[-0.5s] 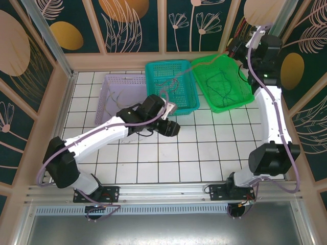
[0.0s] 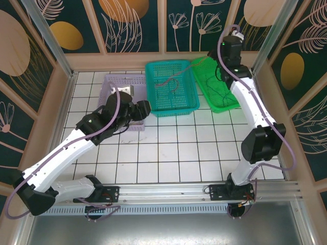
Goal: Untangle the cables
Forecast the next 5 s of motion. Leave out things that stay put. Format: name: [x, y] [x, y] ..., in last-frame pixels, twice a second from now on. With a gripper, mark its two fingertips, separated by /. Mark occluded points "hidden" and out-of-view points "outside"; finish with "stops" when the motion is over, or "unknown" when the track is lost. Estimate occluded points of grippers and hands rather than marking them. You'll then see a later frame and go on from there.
red cable: [176, 77] [173, 79] [170, 81] [167, 85] [165, 89] [166, 92] stops
robot's left gripper: [135, 107]/[147, 105] [133, 112]/[144, 109] [133, 111]/[143, 109] [133, 112]/[142, 110] [134, 114]/[143, 112] [135, 114]/[144, 112] [135, 115]/[145, 113] [128, 110]/[142, 105] [86, 110]/[106, 101] [82, 129]/[100, 123] [83, 116]/[100, 111]
robot's right gripper: [219, 46]/[219, 46] [206, 52]/[206, 52] [210, 63]/[210, 63] [205, 76]/[206, 76] [182, 95]/[182, 95] [183, 100]/[183, 100] [177, 98]/[185, 99] [181, 80]/[197, 82] [230, 94]/[249, 101] [226, 119]/[243, 123] [221, 112]/[237, 114]

